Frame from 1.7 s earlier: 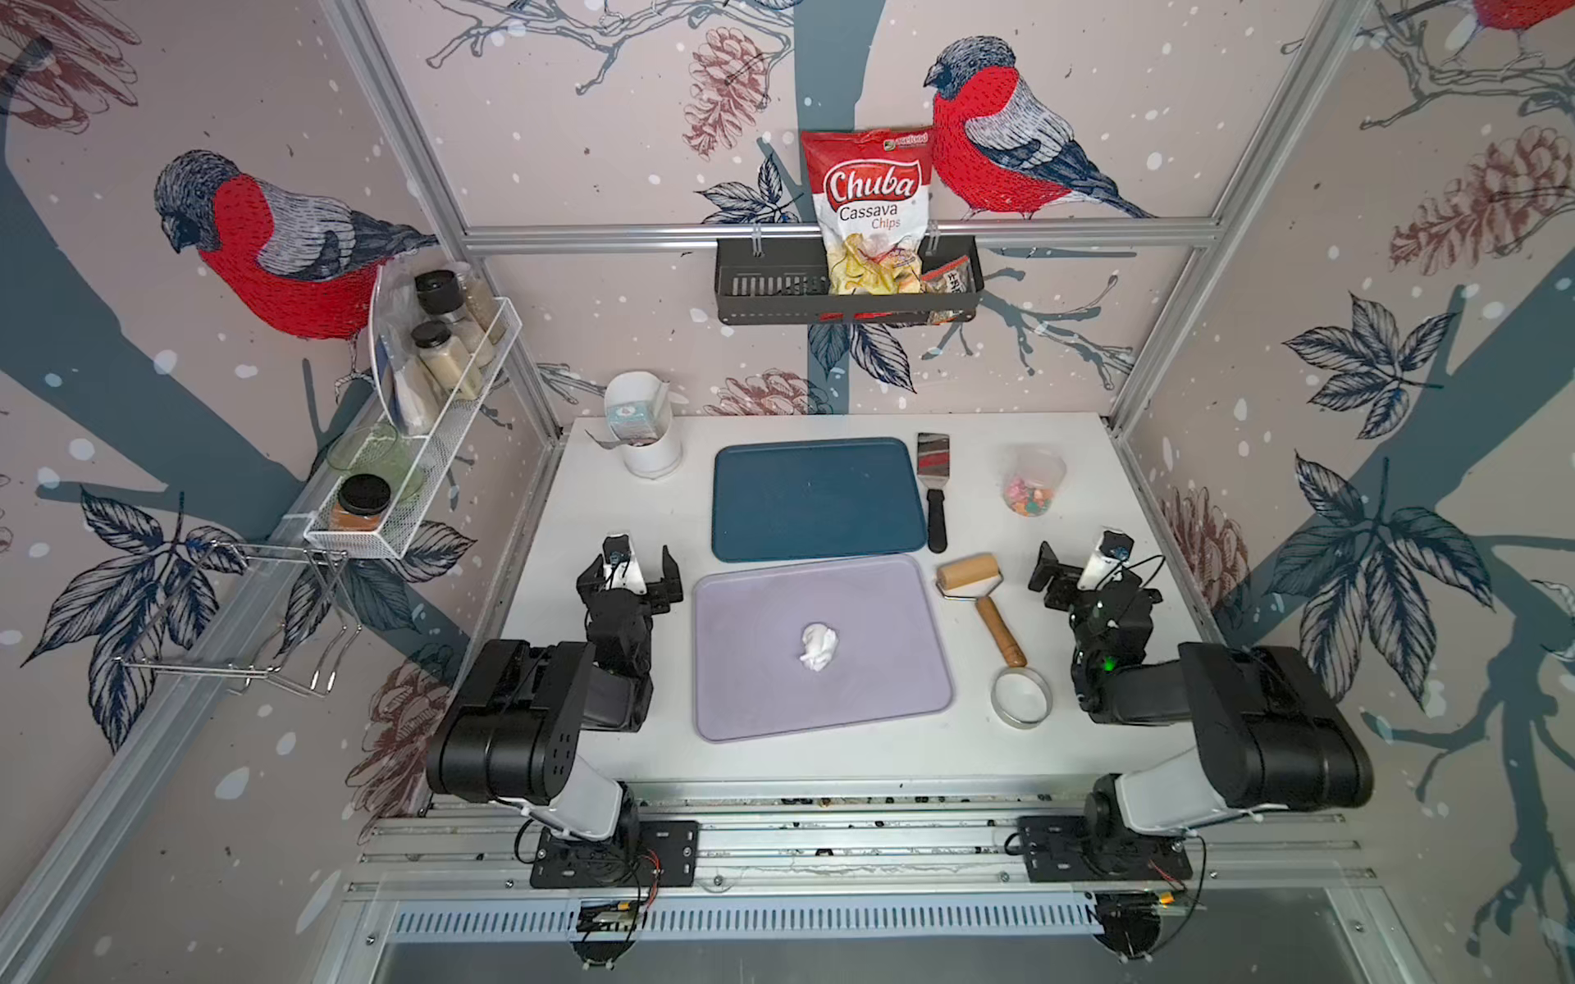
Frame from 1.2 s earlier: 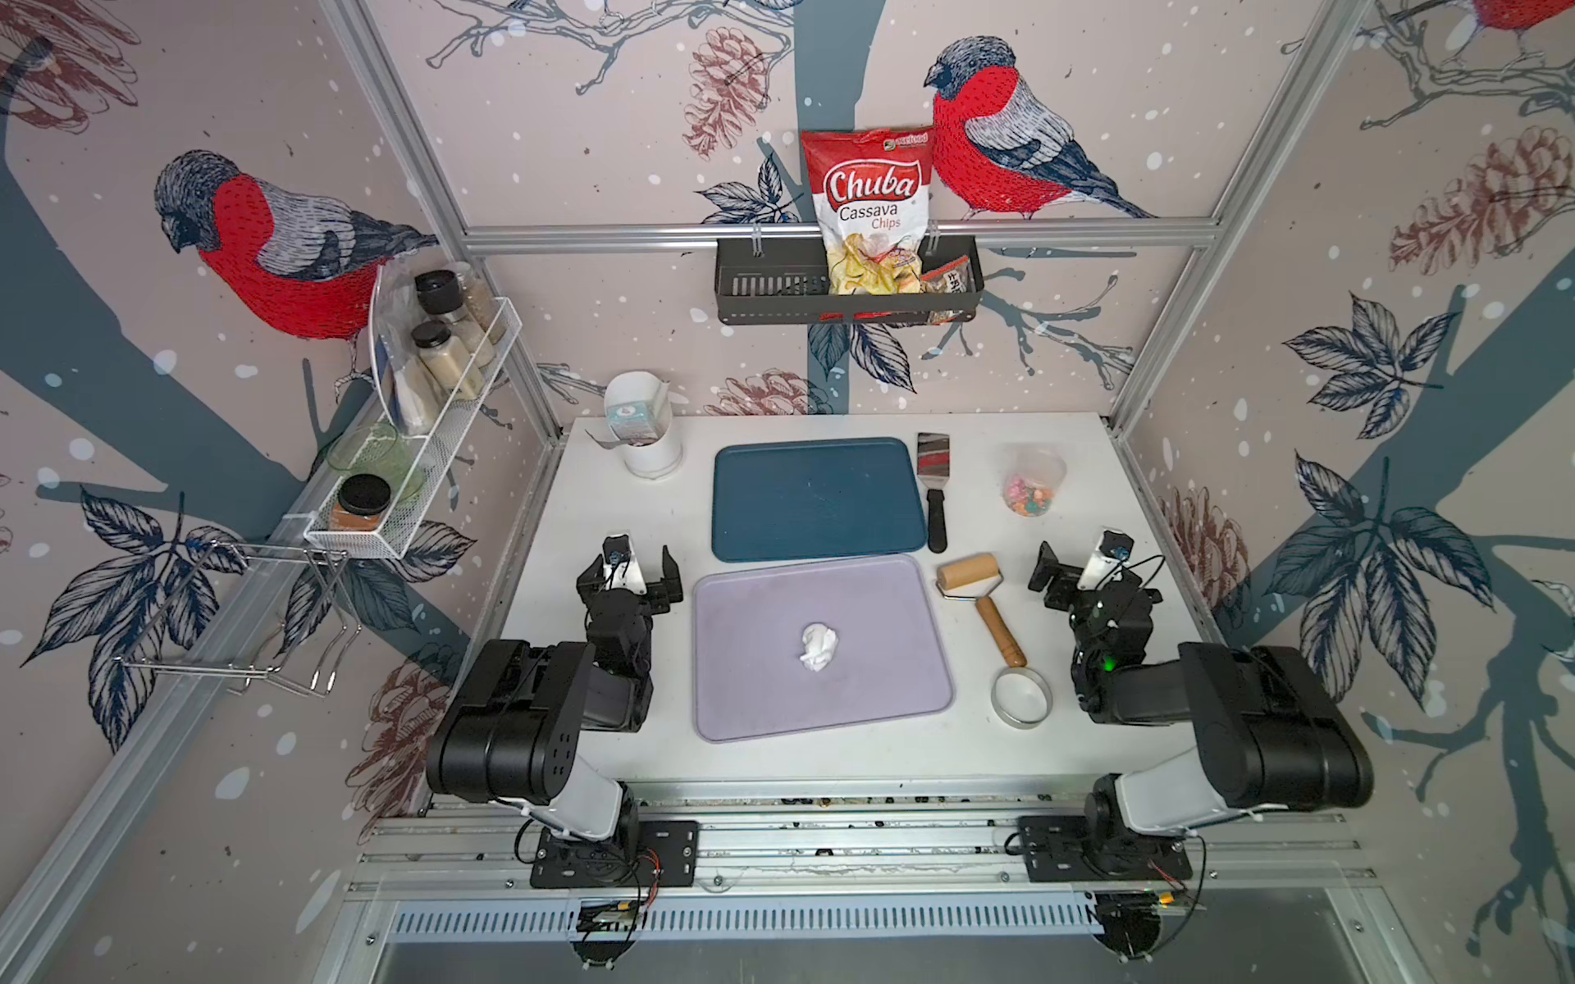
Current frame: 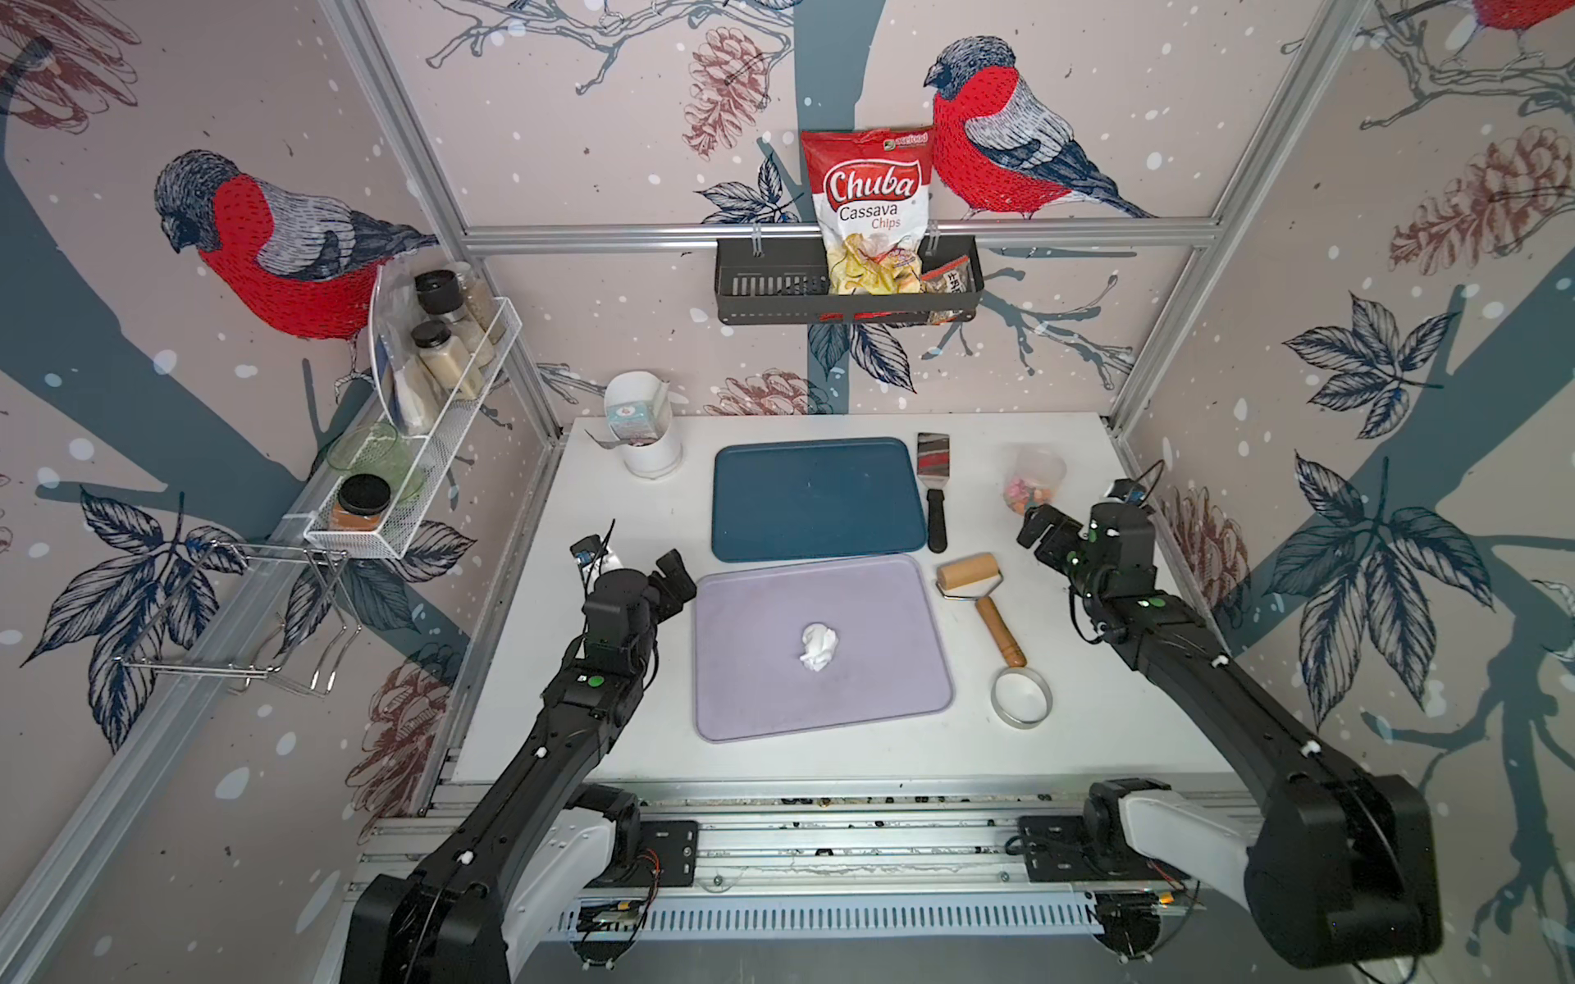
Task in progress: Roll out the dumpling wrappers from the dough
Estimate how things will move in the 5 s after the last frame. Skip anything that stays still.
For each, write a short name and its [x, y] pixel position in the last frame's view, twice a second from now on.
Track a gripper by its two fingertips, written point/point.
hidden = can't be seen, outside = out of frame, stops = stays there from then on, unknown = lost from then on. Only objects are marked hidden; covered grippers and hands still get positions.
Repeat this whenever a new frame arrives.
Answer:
wooden dough roller: [982, 600] [984, 599] [985, 599] [987, 598] [991, 598] [992, 590] [967, 582] [940, 578] [929, 588] [918, 598] [910, 598]
robot's left gripper: [624, 584]/[674, 555] [671, 648]/[715, 627] [711, 610]/[746, 597] [705, 592]/[740, 581] [695, 584]/[732, 573] [687, 577]/[727, 566] [722, 537]/[765, 549] [854, 542]/[880, 595] [917, 579]/[921, 633] [933, 586]/[933, 625] [925, 595]/[926, 608]
robot's right gripper: [1027, 513]/[1080, 543] [978, 580]/[1032, 606] [1000, 603]/[1054, 634] [988, 630]/[1033, 649] [990, 631]/[1022, 640] [989, 624]/[1001, 626] [975, 598]/[992, 600] [939, 610]/[954, 610] [928, 618]/[941, 617] [926, 628]/[939, 627] [927, 603]/[940, 603]

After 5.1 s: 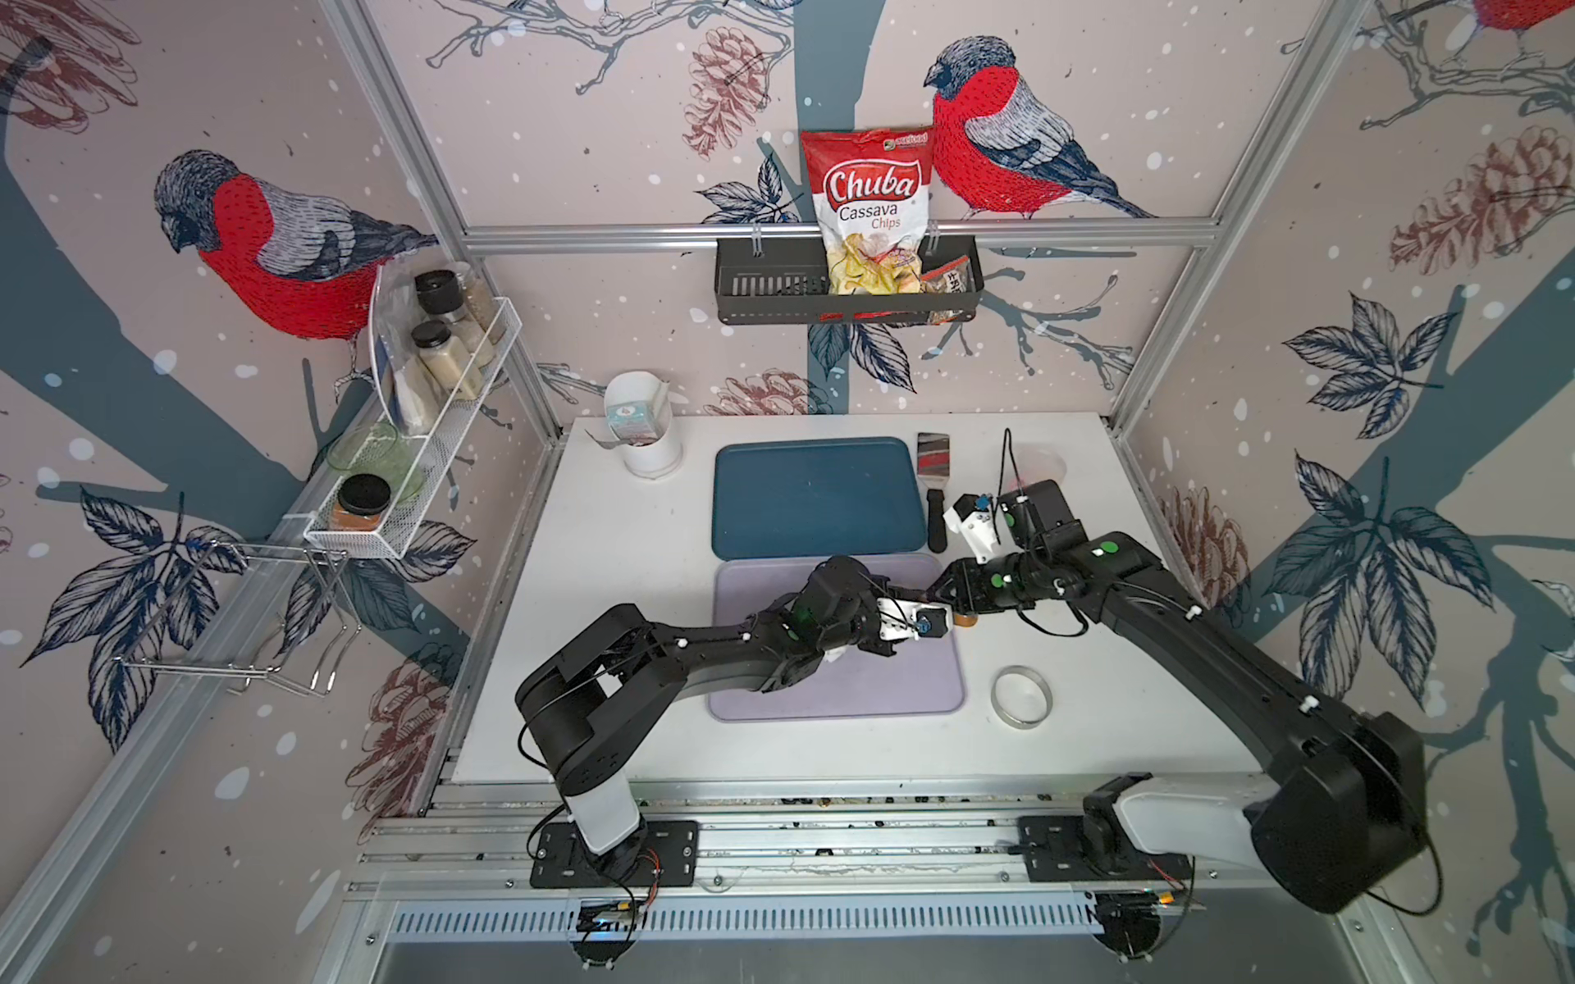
wooden dough roller: [908, 598] [873, 561] [882, 558] [903, 567] [903, 567] [899, 564] [895, 562] [896, 565] [901, 573] [906, 581] [891, 590]
robot's left gripper: [923, 590]/[925, 606] [892, 536]/[900, 552] [892, 543]/[901, 557] [917, 556]/[923, 570] [890, 541]/[910, 571] [877, 520]/[909, 546] [895, 527]/[913, 543] [890, 537]/[902, 550] [902, 550]/[911, 564] [854, 545]/[881, 572] [714, 629]/[748, 625]
robot's right gripper: [927, 596]/[939, 595] [967, 516]/[1001, 521] [917, 536]/[944, 513] [889, 525]/[896, 510] [892, 513]/[900, 504] [891, 493]/[906, 492] [888, 498]/[902, 498] [899, 499]/[925, 500] [881, 524]/[895, 521] [913, 523]/[925, 525] [869, 546]/[884, 545]

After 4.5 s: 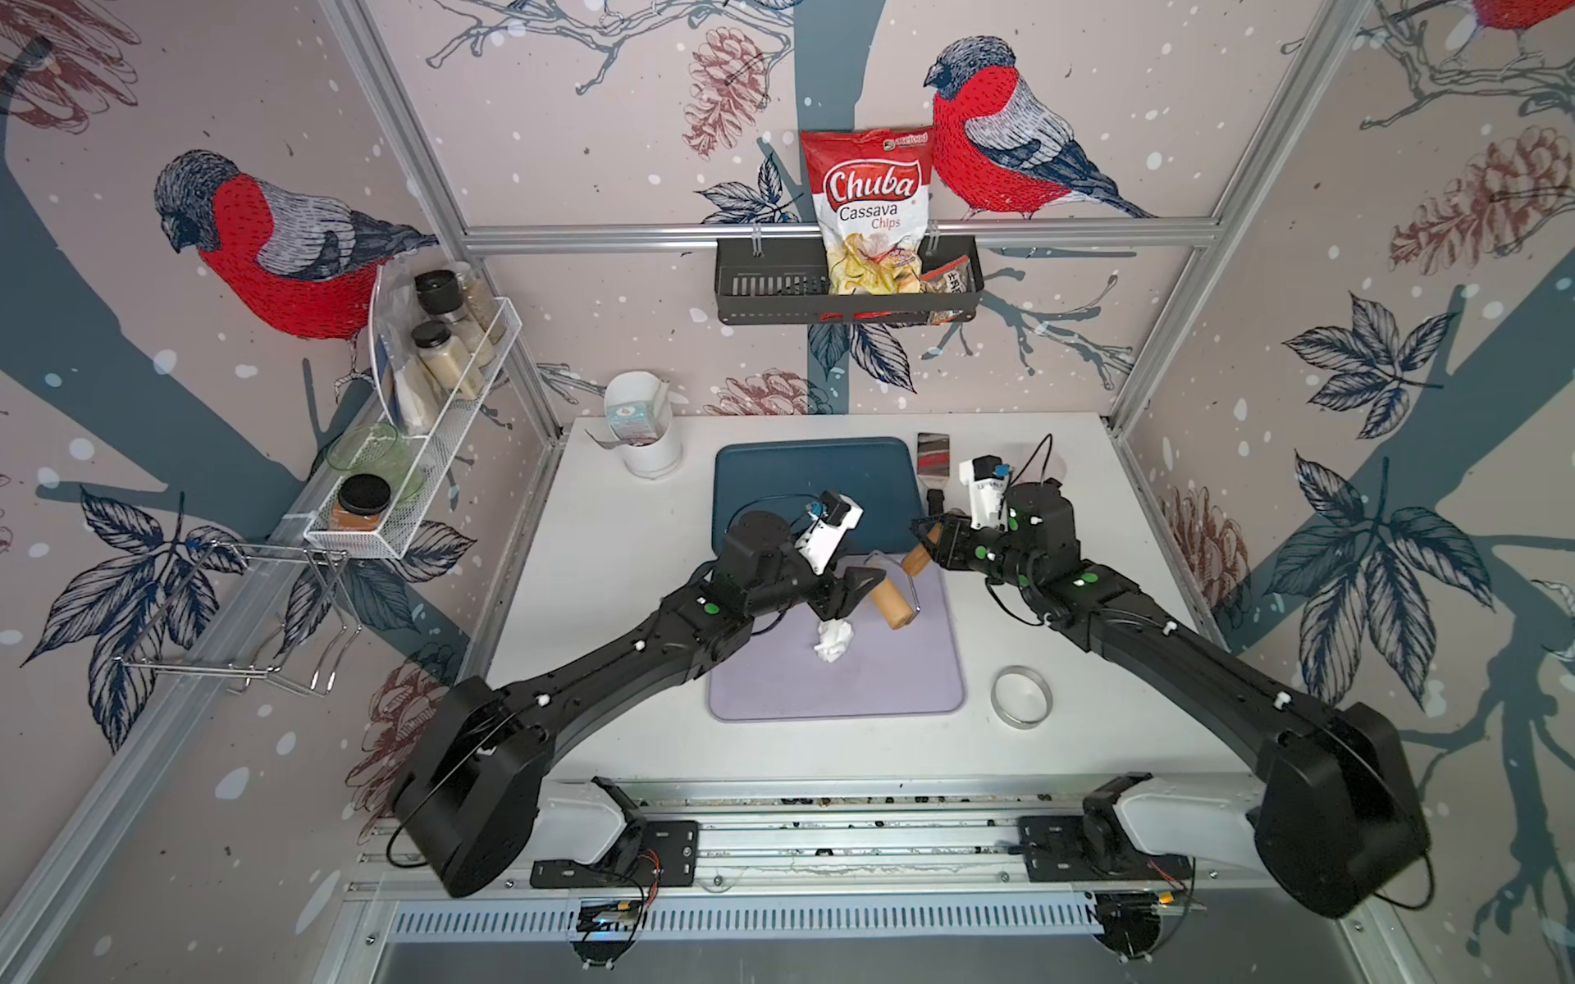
wooden dough roller: [906, 581] [891, 590] [876, 600] [861, 610] [840, 597] [853, 598] [840, 610] [842, 615] [850, 605] [852, 614] [874, 619]
robot's left gripper: [854, 545]/[881, 572] [714, 629]/[748, 625] [719, 662]/[740, 658] [716, 655]/[741, 650] [695, 663]/[722, 656] [709, 662]/[720, 660] [726, 664]/[729, 664] stops
robot's right gripper: [913, 523]/[925, 525] [869, 546]/[884, 545] [839, 560]/[855, 557] [850, 560]/[866, 558] [813, 548]/[829, 545] [830, 560]/[846, 559] [814, 540]/[831, 538] [838, 565]/[853, 566] [869, 557]/[885, 557] [838, 572]/[855, 572] [870, 565]/[886, 567]

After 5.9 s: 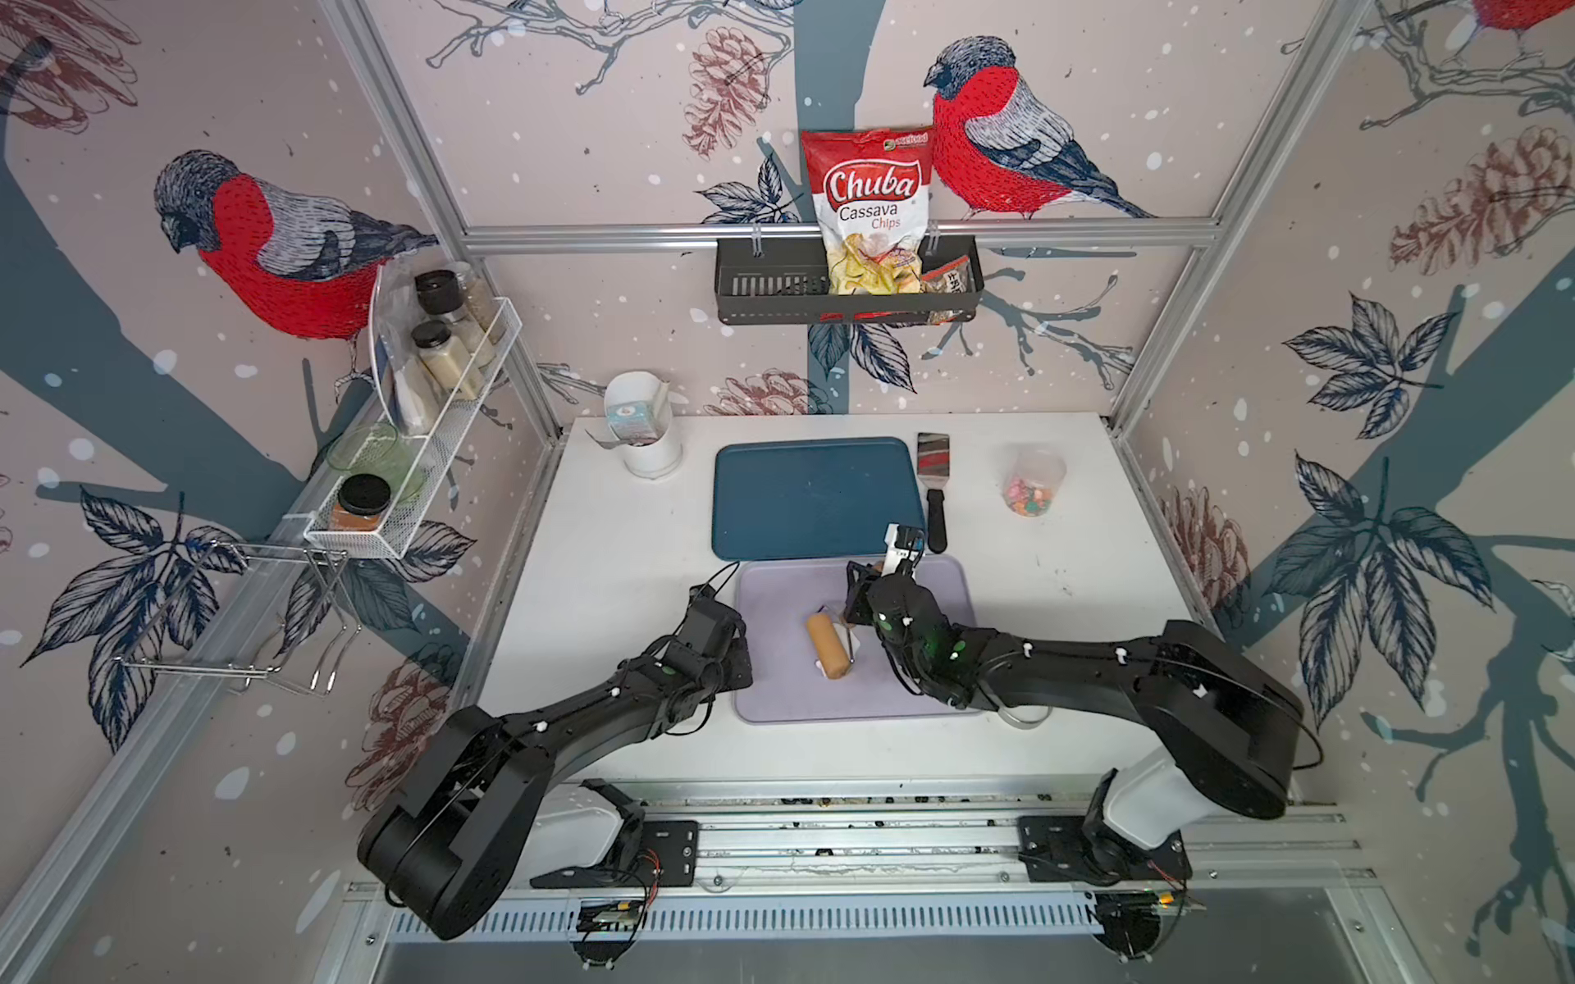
wooden dough roller: [847, 630] [864, 627] [865, 627] [873, 627] [906, 623] [898, 618] [880, 614] [880, 611] [877, 612] [875, 599] [874, 582]
robot's left gripper: [737, 662]/[739, 661] [746, 663]/[748, 663] [745, 664]/[747, 663] [745, 663]/[746, 662] [739, 663]/[741, 663] [745, 661]/[747, 660] [745, 661]/[747, 661] [745, 661]/[747, 661] [745, 663]/[747, 663] [737, 659]/[751, 657] [784, 572]/[813, 580]
robot's right gripper: [853, 567]/[869, 570] [879, 562]/[894, 567] [879, 565]/[894, 569] [889, 562]/[904, 567] [901, 567]/[916, 572] [867, 557]/[882, 558] [870, 560]/[884, 563] [872, 557]/[885, 561] [864, 561]/[877, 564] [864, 522]/[877, 526] [864, 526]/[878, 530]

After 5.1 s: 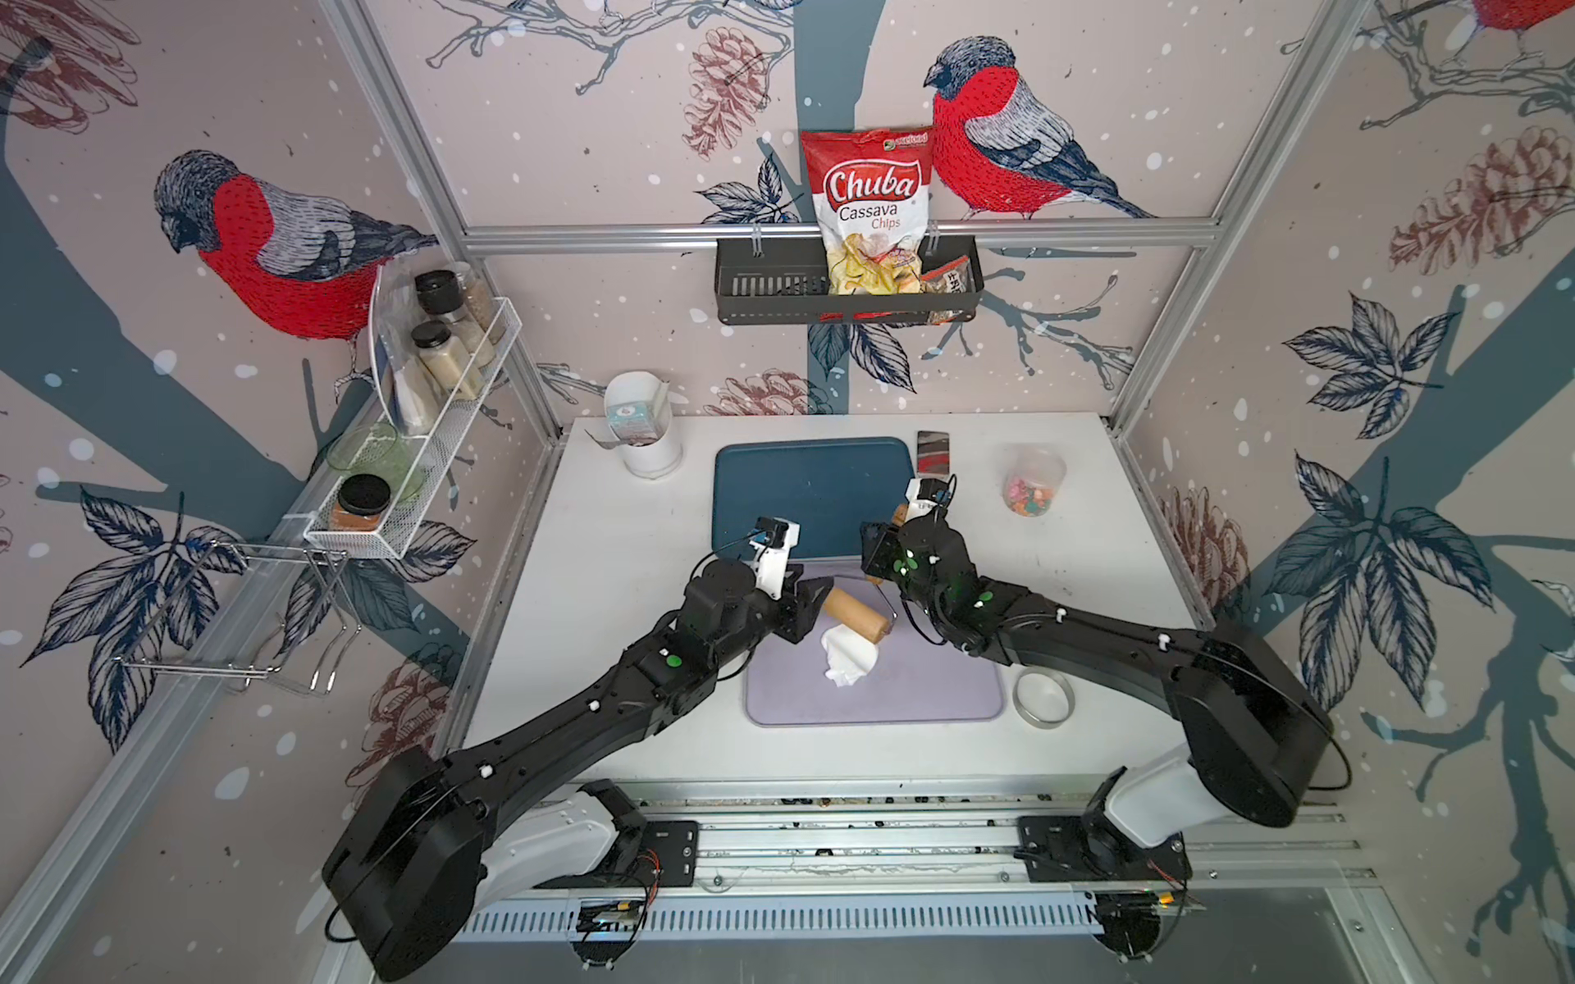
wooden dough roller: [874, 578] [876, 581] [880, 582] [880, 581] [877, 580] [871, 579] [875, 585] [896, 590] [901, 597] [888, 608] [878, 618]
robot's left gripper: [805, 566]/[832, 579] [852, 561]/[876, 580] [880, 566]/[887, 573] [882, 561]/[892, 571] [877, 565]/[887, 575] [878, 553]/[891, 565] [891, 563]/[902, 576] [857, 561]/[884, 585] [737, 657]/[766, 657] [747, 677]/[761, 676] [753, 671]/[755, 671]
robot's right gripper: [861, 525]/[875, 529] [854, 521]/[867, 525] [866, 524]/[880, 527] [872, 521]/[888, 524] [880, 524]/[892, 525] [873, 522]/[886, 524] [872, 540]/[886, 541] [920, 533]/[932, 536] [901, 566]/[916, 573] [889, 584]/[905, 592] [898, 577]/[913, 586]

